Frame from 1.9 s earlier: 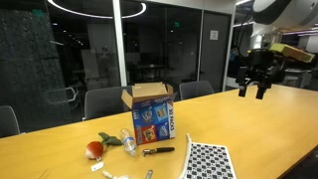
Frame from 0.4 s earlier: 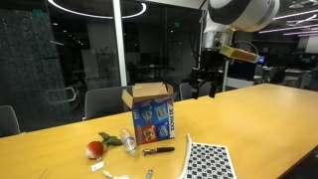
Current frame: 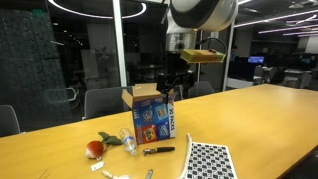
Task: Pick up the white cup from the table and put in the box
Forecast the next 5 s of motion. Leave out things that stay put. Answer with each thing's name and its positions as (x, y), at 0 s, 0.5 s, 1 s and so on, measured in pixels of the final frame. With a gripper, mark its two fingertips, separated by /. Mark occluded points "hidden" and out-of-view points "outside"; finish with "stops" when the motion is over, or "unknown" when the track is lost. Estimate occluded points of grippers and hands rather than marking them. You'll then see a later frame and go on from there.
gripper: (184, 99)/(166, 104) (174, 110)/(155, 118) (160, 133)/(136, 142) (163, 140)/(142, 151) (158, 145)/(140, 156) (148, 146)/(128, 155) (136, 145)/(112, 150) (129, 162)/(100, 168) (134, 175)/outside outside outside

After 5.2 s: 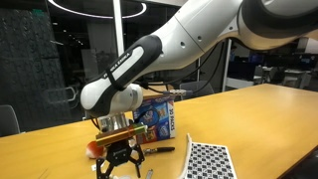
white cup: (123, 177) (123, 177) (123, 177) hidden hidden hidden hidden hidden (139, 73) (149, 81) (157, 88)
gripper: (137, 177)/outside outside outside outside outside outside (137, 151)/(134, 152) (144, 103)/(141, 104) (142, 63)/(141, 64) (150, 65)/(149, 66) (160, 89)/(159, 89)

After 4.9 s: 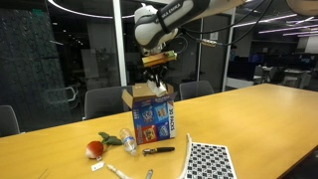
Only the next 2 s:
gripper: (159, 86)/(158, 86) (164, 100)/(158, 102) (173, 89)/(159, 94) (189, 55)/(171, 61) (207, 43)/(187, 45)

